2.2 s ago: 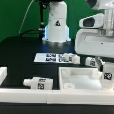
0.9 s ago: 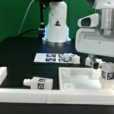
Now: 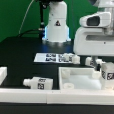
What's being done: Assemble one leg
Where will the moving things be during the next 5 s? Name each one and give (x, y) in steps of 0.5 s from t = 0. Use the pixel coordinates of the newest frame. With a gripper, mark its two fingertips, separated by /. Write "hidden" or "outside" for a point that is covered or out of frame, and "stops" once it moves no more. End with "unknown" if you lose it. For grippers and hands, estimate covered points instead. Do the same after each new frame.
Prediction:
white table leg with tags: (108, 77) (108, 76) (109, 77) (109, 77) (109, 77) (109, 77) (106, 77) (105, 77) (108, 77) (109, 78) (109, 78)
white square tabletop: (87, 79) (86, 79) (87, 79) (87, 79) (87, 79) (87, 79) (85, 79) (84, 79) (86, 79) stops
gripper: (100, 71)/outside (103, 71)/(113, 72) (106, 70)/(112, 74) (104, 69)/(113, 75) (105, 69)/outside (101, 71)/outside (95, 73)/(113, 73) (100, 72)/(111, 74) (105, 72)/(112, 75) (104, 72)/(110, 76) (100, 72)/outside

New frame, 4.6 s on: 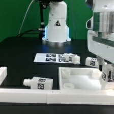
gripper: (103, 71)/(112, 77) (99, 72)/outside (98, 74)/outside (104, 74)/outside (105, 74)/(113, 76) (109, 73)/(112, 77) (105, 72)/outside (103, 72)/outside (99, 76)/outside (105, 76)/outside (106, 76)/(113, 79)

